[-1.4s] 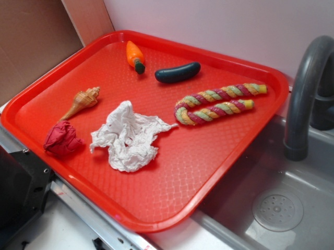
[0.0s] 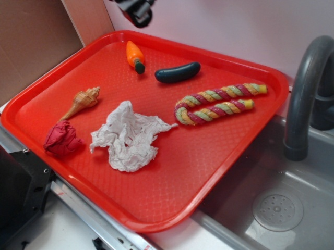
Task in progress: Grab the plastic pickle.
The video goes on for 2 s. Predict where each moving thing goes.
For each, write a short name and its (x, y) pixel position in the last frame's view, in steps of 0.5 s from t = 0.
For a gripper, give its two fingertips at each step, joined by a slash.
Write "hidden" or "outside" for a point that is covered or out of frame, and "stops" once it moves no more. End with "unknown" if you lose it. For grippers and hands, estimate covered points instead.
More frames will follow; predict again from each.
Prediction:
dark green plastic pickle: (178, 73) (178, 73) (178, 73) (177, 71) (158, 68)
robot's right gripper: outside/(144, 15) (158, 48)/(175, 68) (167, 59)/(184, 80) (172, 66)/(187, 79) (158, 61)/(170, 73)

